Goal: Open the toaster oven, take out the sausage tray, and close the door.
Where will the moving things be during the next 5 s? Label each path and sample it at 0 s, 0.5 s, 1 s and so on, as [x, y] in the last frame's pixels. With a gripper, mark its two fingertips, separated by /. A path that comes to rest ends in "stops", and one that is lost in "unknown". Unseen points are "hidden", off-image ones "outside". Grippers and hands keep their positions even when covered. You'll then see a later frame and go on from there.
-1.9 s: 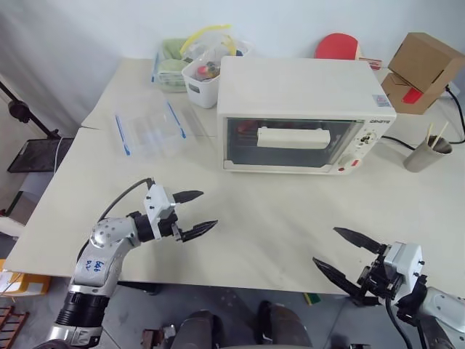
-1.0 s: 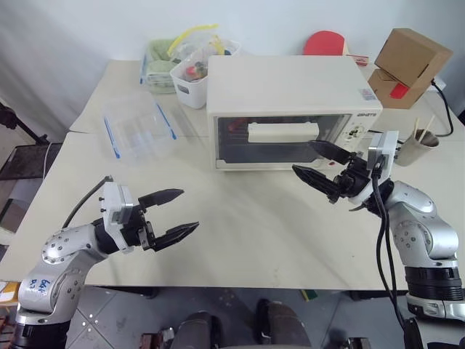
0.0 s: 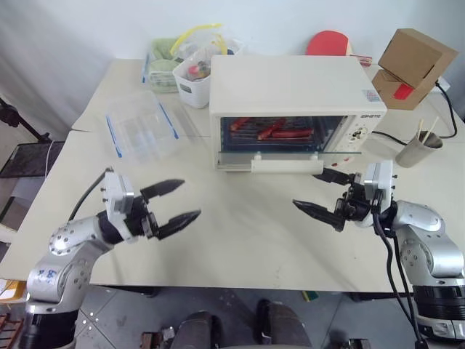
glass oven door with white handle: [285, 159] [286, 167] [287, 182] [283, 195] [280, 198] [277, 198] [274, 197] [271, 196] stops
metal baking tray: [274, 128] [277, 129] [281, 129] [281, 129] [278, 129] [276, 129] [272, 129] [270, 127] [267, 132] [274, 156] [278, 176]
red sausage: [243, 121] [245, 121] [249, 121] [250, 121] [248, 121] [245, 121] [242, 121] [239, 119] [241, 126] [251, 153] [261, 180]
red sausage: [271, 129] [274, 129] [279, 129] [279, 129] [276, 129] [274, 129] [270, 129] [268, 127] [269, 136] [277, 162] [280, 181]
red sausage: [292, 133] [295, 134] [299, 134] [299, 134] [297, 133] [295, 133] [291, 134] [289, 132] [290, 141] [299, 168] [304, 187]
left gripper: [185, 181]/[201, 211] [217, 155]/[222, 166] [239, 161]/[239, 165] [245, 188]/[245, 191] [218, 186]/[230, 201] [197, 180]/[219, 202] [197, 177]/[219, 201] [214, 150]/[236, 173] [218, 130]/[237, 152] [217, 134]/[235, 150] [221, 151]/[228, 159]
right gripper: [311, 173]/[293, 201] [313, 179]/[293, 212] [344, 210]/[320, 239] [370, 207]/[341, 234] [328, 159]/[301, 189] [286, 135]/[273, 154] [275, 139]/[273, 146] [271, 137]/[271, 142] [271, 147]/[272, 152] [277, 174]/[279, 181] [282, 196]/[285, 203]

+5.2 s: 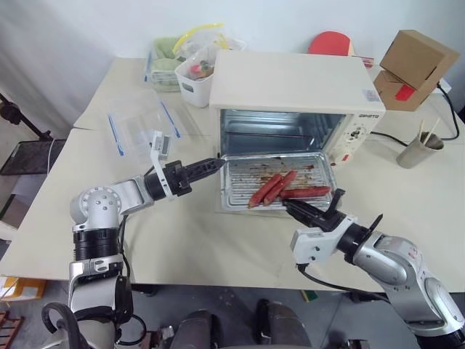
glass oven door with white handle: [272, 193] [272, 193] [272, 193] [270, 193] [269, 192] [270, 191] [279, 154] [284, 140] [296, 142] [301, 143] [289, 141]
metal baking tray: [278, 182] [259, 180] [251, 181] [224, 189] [180, 200] [145, 204] [150, 208] [192, 209] [240, 213] [266, 217] [261, 217]
red sausage: [265, 190] [248, 192] [241, 192] [219, 198] [182, 207] [151, 210] [158, 213] [196, 215] [240, 220] [267, 224] [267, 225]
red sausage: [280, 187] [262, 186] [255, 186] [230, 190] [192, 198] [161, 198] [173, 202] [212, 209] [255, 220] [280, 229] [279, 228]
red sausage: [304, 192] [288, 188] [281, 184] [253, 181] [209, 183] [174, 181] [186, 188] [227, 200] [273, 219] [297, 233] [290, 235]
white toaster oven: [292, 111] [292, 111] [292, 111] [290, 111] [288, 111] [290, 111] [293, 111] [297, 112] [311, 114] [316, 115] [303, 114]
left gripper: [225, 161]/[223, 164] [233, 171]/[228, 177] [223, 180]/[220, 186] [199, 193]/[196, 199] [160, 209]/[158, 215] [128, 218]/[129, 225] [134, 220]/[135, 228] [171, 216]/[169, 223] [216, 212]/[212, 218] [242, 210]/[236, 215] [242, 209]/[233, 214]
right gripper: [283, 201]/[286, 209] [267, 200]/[271, 208] [266, 198]/[268, 214] [287, 199]/[281, 224] [315, 204]/[309, 220] [316, 205]/[315, 210] [325, 169]/[325, 172] [343, 188]/[337, 206] [360, 221]/[346, 253] [368, 230]/[350, 266] [360, 225]/[342, 260]

